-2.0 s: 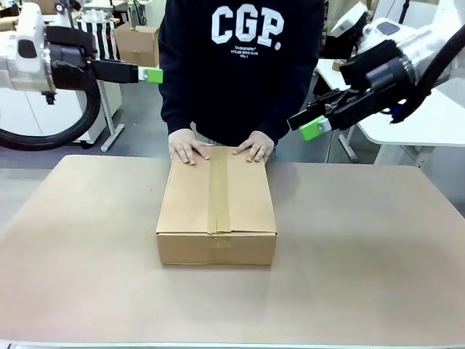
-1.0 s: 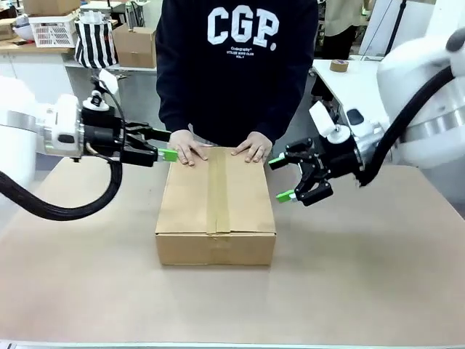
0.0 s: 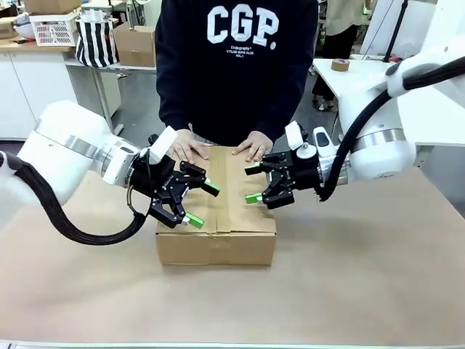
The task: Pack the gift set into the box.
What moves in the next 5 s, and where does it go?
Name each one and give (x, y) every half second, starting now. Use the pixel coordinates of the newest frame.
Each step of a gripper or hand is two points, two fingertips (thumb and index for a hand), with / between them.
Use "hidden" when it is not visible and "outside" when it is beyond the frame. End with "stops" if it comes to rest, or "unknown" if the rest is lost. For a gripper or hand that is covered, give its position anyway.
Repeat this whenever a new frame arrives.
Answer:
brown tape roll: (340, 65) (340, 65) (340, 65) (340, 65) (340, 65) (340, 65) (341, 66) (341, 67) (342, 68) (304, 67) (275, 70)
hand on the left: (212, 145)/(206, 158) (213, 146)/(207, 160) (213, 146)/(207, 160) (212, 146)/(207, 159) (212, 145)/(206, 159) (211, 142)/(210, 145) (235, 142)/(239, 147) (247, 141)/(247, 148) (259, 141)/(254, 149) (268, 79)/(270, 77) (269, 51)/(275, 46)
hand on the right: (233, 153)/(247, 160) (233, 154)/(247, 161) (233, 154)/(247, 161) (233, 154)/(247, 161) (233, 153)/(247, 161) (244, 148)/(256, 152) (283, 127)/(291, 131) (310, 95)/(319, 97) (336, 64)/(347, 63) (296, 57)/(302, 68) (271, 55)/(275, 70)
robot's left gripper: (205, 225)/(221, 194) (195, 209)/(202, 181) stops
robot's right gripper: (246, 174)/(247, 199) (230, 181)/(232, 207) stops

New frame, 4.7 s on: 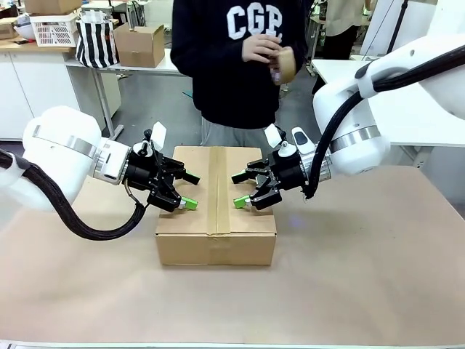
brown tape roll: (283, 66) (270, 73) (260, 84) (247, 94) (238, 96) (236, 96) (226, 95) (221, 99) (219, 128) (220, 133) (220, 139)
hand on the left: (275, 48)/(281, 41) (264, 52)/(270, 49) (254, 62)/(258, 58) (236, 73)/(240, 72) (227, 73)/(231, 72) (224, 74)/(230, 73) (224, 71)/(227, 75) (222, 140)/(229, 146) (224, 225)/(227, 236) (224, 237)/(223, 248) (224, 248)/(218, 260)
hand on the right: (274, 54)/(275, 70) (270, 56)/(275, 71) (261, 68)/(264, 77) (244, 72)/(248, 84) (233, 71)/(240, 83) (230, 71)/(238, 82) (227, 70)/(234, 83) (214, 76)/(230, 89) (214, 109)/(230, 122) (214, 115)/(230, 128) (214, 121)/(230, 133)

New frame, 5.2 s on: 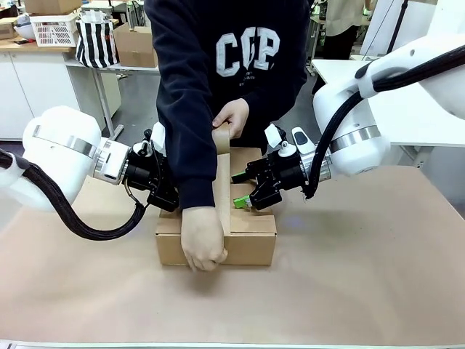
brown tape roll: (220, 141) (220, 142) (220, 143) (220, 145) (219, 145) (218, 135) (218, 133) (219, 130) (219, 125) (220, 121) (221, 119)
hand on the left: (225, 252)/(216, 265) (222, 209)/(214, 223) (219, 167)/(212, 181) (217, 124)/(210, 138) (218, 125)/(210, 140) (220, 118)/(211, 132) (220, 116)/(211, 129) (219, 114)/(212, 126) (213, 125)/(208, 139) (206, 136)/(204, 152) (201, 145)/(201, 162)
hand on the right: (214, 124)/(230, 135) (217, 124)/(230, 136) (219, 125)/(231, 138) (222, 126)/(232, 139) (227, 128)/(231, 142) (230, 121)/(228, 129) (226, 116)/(228, 127) (222, 110)/(228, 124) (221, 105)/(229, 118) (220, 99)/(229, 112) (219, 97)/(229, 109)

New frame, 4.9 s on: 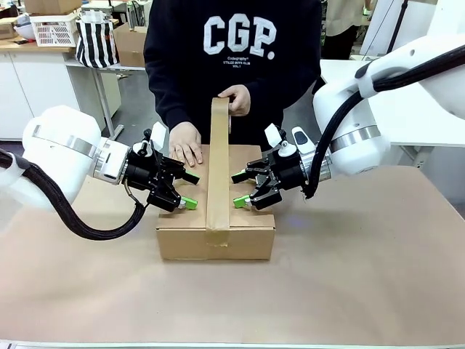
brown tape roll: (221, 117) (220, 125) (220, 132) (220, 136) (221, 140) (225, 140) (228, 139) (230, 139) (231, 139) (243, 137) (258, 138)
hand on the left: (201, 145)/(201, 162) (201, 145)/(201, 162) (202, 145)/(203, 161) (211, 145)/(218, 156) (222, 144)/(232, 152) (237, 142)/(249, 150) (242, 141)/(255, 148) (240, 139)/(253, 146) (238, 138)/(251, 144) (228, 143)/(238, 151) (224, 146)/(231, 155)
hand on the right: (219, 95)/(230, 108) (218, 105)/(229, 117) (217, 113)/(228, 126) (217, 120)/(228, 131) (218, 126)/(229, 136) (227, 128)/(233, 137) (232, 129)/(236, 137) (235, 131)/(239, 138) (237, 132)/(241, 138) (247, 135)/(255, 139) (259, 135)/(265, 142)

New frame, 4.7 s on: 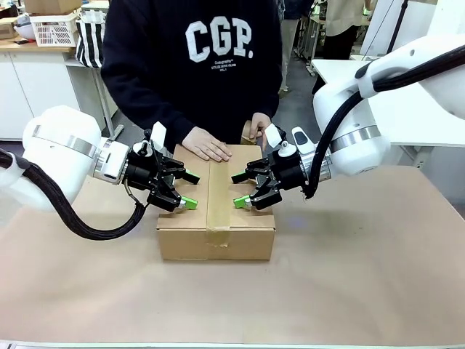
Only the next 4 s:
brown tape roll: (249, 136) (264, 139) hidden hidden hidden hidden hidden hidden (289, 163)
hand on the left: (224, 145)/(231, 154) (225, 146)/(231, 155) (230, 137)/(225, 145) (190, 147)/(185, 156) (169, 154)/(164, 163) (173, 156)/(168, 165) (174, 158)/(169, 167) stops
hand on the right: (251, 136)/(261, 140) (264, 134)/(268, 143) (284, 148)/(290, 157) (282, 149)/(288, 158) (284, 151)/(290, 160) (288, 152)/(294, 161) (290, 156)/(296, 164) (292, 159)/(298, 168) (294, 161)/(299, 169)
robot's left gripper: (196, 206)/(200, 181) (196, 206)/(200, 181) (196, 206)/(200, 181) (196, 206)/(200, 181) (196, 206)/(200, 181) (196, 206)/(199, 182) (178, 177)/(182, 158) (93, 159)/(105, 156) (69, 156)/(83, 155)
robot's right gripper: (232, 183)/(234, 204) (232, 183)/(234, 204) (232, 183)/(234, 204) (232, 183)/(234, 204) (232, 183)/(234, 204) (232, 183)/(234, 203) (244, 161)/(241, 172) (313, 144)/(323, 136) (332, 141)/(347, 131)

